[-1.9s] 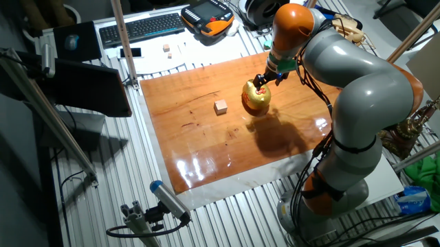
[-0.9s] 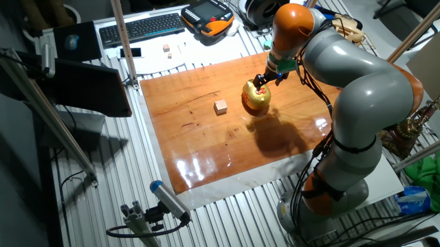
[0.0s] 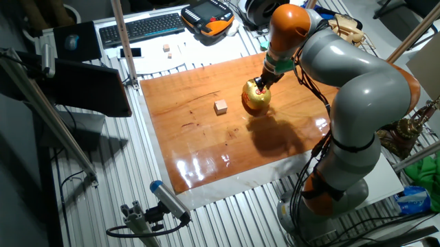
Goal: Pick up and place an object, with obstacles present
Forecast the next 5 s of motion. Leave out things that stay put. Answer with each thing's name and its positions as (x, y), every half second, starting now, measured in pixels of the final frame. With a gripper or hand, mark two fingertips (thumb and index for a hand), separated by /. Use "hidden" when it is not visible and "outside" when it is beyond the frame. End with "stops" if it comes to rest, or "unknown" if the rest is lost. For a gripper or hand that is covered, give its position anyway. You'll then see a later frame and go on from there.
gripper: (260, 91)/(267, 88) (258, 90)/(259, 90) (250, 92)/(250, 92) (241, 101)/(241, 101) (239, 104)/(239, 104) (239, 104)/(239, 104) (239, 104)/(239, 104) (239, 104)/(239, 104) (235, 102)/(235, 102) (228, 100)/(228, 100) (222, 102)/(222, 102)

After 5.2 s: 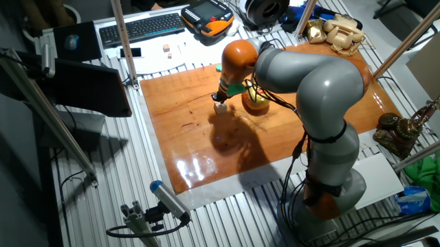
gripper: (221, 102)/(221, 102) (217, 104)/(223, 102) (214, 104)/(226, 101) (214, 104)/(227, 101) (214, 104)/(227, 102) (213, 106)/(226, 103) (214, 107)/(227, 104) (215, 109)/(224, 107) (215, 109)/(224, 107) (217, 106)/(226, 103) (221, 102)/(230, 99)

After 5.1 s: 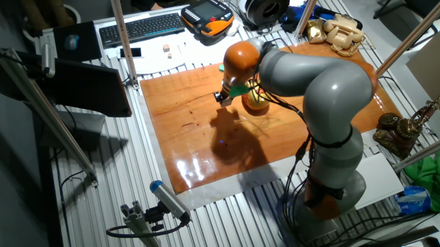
small wooden cube: (225, 100) (229, 99) (234, 100) (236, 101) (236, 101) (240, 95) (245, 89) (256, 85) (264, 84) (271, 84) (274, 85)
gripper: (221, 102)/(230, 99) (225, 101)/(234, 98) (228, 102)/(238, 98) (232, 103)/(241, 99) (232, 102)/(241, 99) (233, 100)/(242, 97) (241, 89)/(250, 86) (252, 86)/(261, 82) (259, 85)/(268, 81) (266, 85)/(275, 82) (270, 87)/(278, 84)

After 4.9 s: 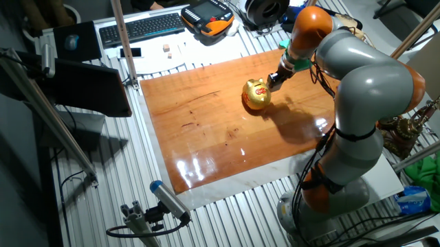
small wooden cube: (274, 85) (274, 85) (275, 85) (279, 83) (283, 82) (288, 81) (290, 83) (291, 86) (291, 89) (290, 91) (288, 91)
gripper: (270, 87)/(278, 84) (270, 87)/(278, 84) (270, 87)/(279, 84) (276, 81)/(284, 78) (282, 82)/(290, 79) (284, 83)/(292, 80) (284, 85)/(292, 82) (285, 89)/(293, 87) (286, 93)/(294, 91) (284, 94)/(292, 92) (282, 94)/(291, 92)

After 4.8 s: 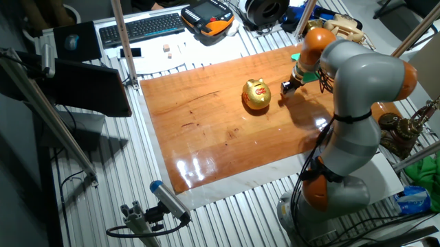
human hand: (153, 9)/(162, 8) (153, 9)/(162, 8) (153, 9)/(162, 8) (153, 9)/(162, 8) (153, 9)/(162, 8) (153, 9)/(162, 8) (152, 9)/(163, 8) (150, 10)/(160, 10) (145, 12)/(153, 16) (153, 21)/(159, 23) (153, 21)/(159, 23)
gripper: (283, 93)/(291, 91) (282, 94)/(290, 92) (281, 94)/(289, 92) (281, 95)/(289, 93) (280, 93)/(292, 90) (281, 87)/(290, 85) (281, 83)/(284, 82) (283, 80)/(283, 80) (284, 81)/(284, 81) stops

